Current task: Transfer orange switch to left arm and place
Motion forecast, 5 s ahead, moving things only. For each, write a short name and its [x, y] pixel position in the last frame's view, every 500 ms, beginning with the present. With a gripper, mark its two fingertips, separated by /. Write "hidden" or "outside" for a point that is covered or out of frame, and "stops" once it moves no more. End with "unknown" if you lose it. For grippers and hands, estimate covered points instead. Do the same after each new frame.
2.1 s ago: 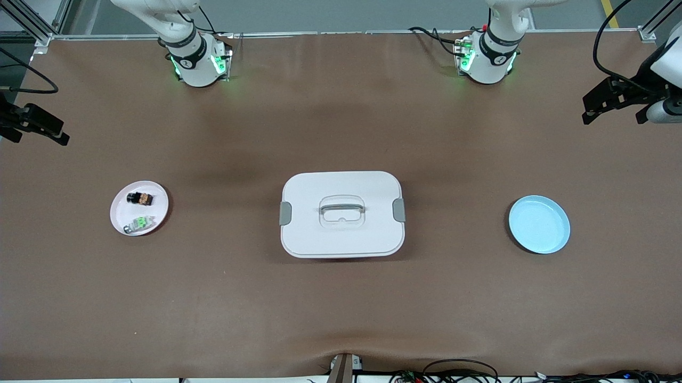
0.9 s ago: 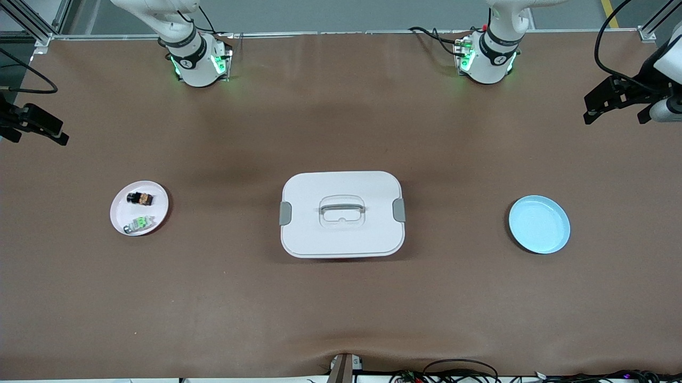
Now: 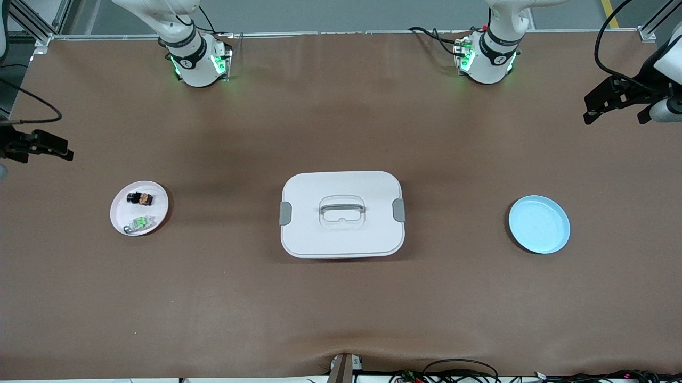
robot's right gripper: [28, 159]/[70, 157] [52, 189]/[88, 187] [78, 199]/[110, 198] [96, 205]/[126, 203] [107, 200]/[136, 198] [114, 200]/[142, 199] [121, 203]/[148, 202] [126, 199]/[152, 198] [127, 198]/[150, 198] [130, 198]/[149, 198] [127, 189]/[147, 188]

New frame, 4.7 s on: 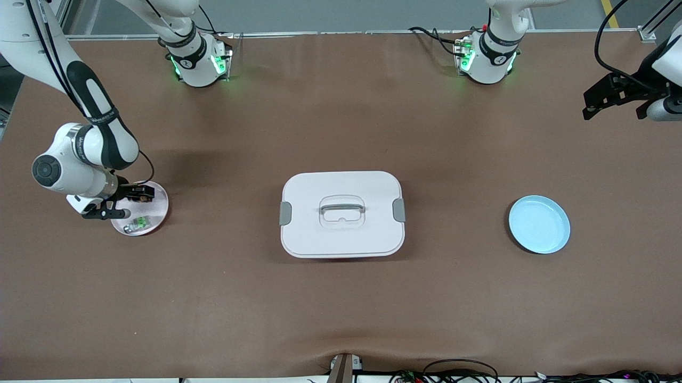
orange and black switch: [141, 196] [135, 181] [139, 164] [167, 149] [223, 140] [282, 135] [321, 135] [343, 136] stops
robot's left gripper: [587, 116]/[636, 115] [576, 120]/[622, 120] [557, 126]/[600, 127] [522, 121]/[564, 122] [469, 117]/[508, 116] [415, 124]/[452, 123] [381, 127]/[414, 127] [366, 119]/[395, 118] [359, 123]/[382, 123] [348, 128]/[368, 128] [339, 135]/[355, 134]
robot's right gripper: [131, 196]/[150, 195] [123, 182]/[143, 182] [117, 158]/[140, 161] [152, 140]/[174, 150] [209, 129]/[228, 145] [278, 121]/[294, 141] [330, 120]/[342, 142] [344, 125]/[354, 148] stops

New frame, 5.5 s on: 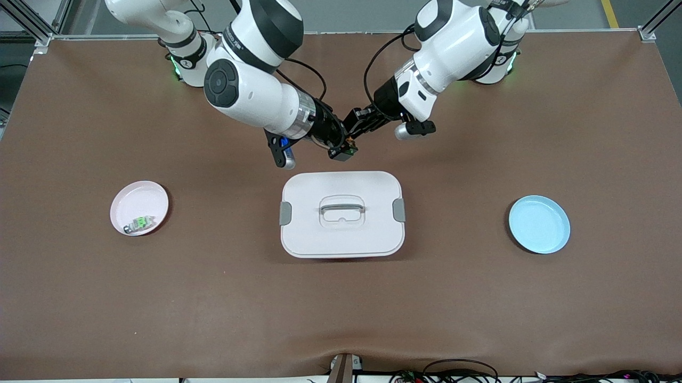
orange and black switch: [347, 135] [350, 139] [378, 162] [430, 186] [494, 199] [531, 207] [551, 211] [550, 216] [542, 221] stops
robot's left gripper: [340, 138]/[349, 137] [342, 140]/[351, 139] [353, 149]/[361, 148] [421, 188]/[428, 185] [490, 198]/[501, 196] [540, 199]/[553, 202] [559, 202]/[570, 210] [552, 212]/[559, 222] [542, 216]/[548, 226] [539, 219]/[544, 229] [543, 217]/[557, 241]
robot's right gripper: [344, 127]/[355, 150] [344, 126]/[356, 152] [345, 130]/[359, 160] [317, 119]/[335, 148] [231, 119]/[258, 140] [170, 132]/[202, 144] [123, 142]/[158, 146] [92, 138]/[129, 140] [67, 133]/[103, 134] [45, 131]/[84, 133] [27, 129]/[67, 132]

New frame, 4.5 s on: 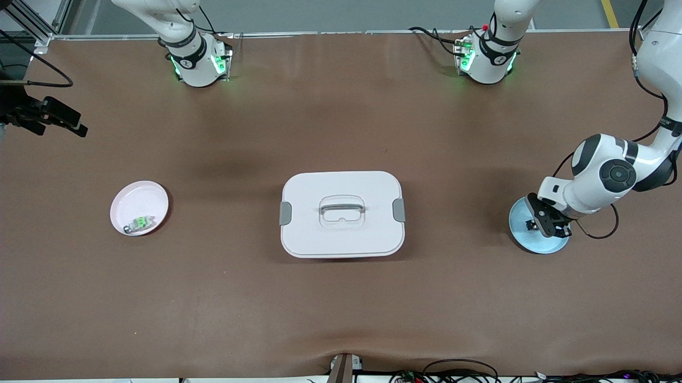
robot's left gripper: [539, 219]/[544, 229] [542, 217]/[556, 240] [553, 222]/[577, 247] [552, 225]/[585, 246] [516, 229]/[552, 246] [484, 222]/[519, 237] [465, 215]/[501, 226] [509, 198]/[554, 203] [547, 153]/[593, 153] [567, 116]/[613, 114] [578, 107]/[623, 104]
robot's right gripper: [45, 132]/[85, 133] [27, 129]/[67, 132] stops

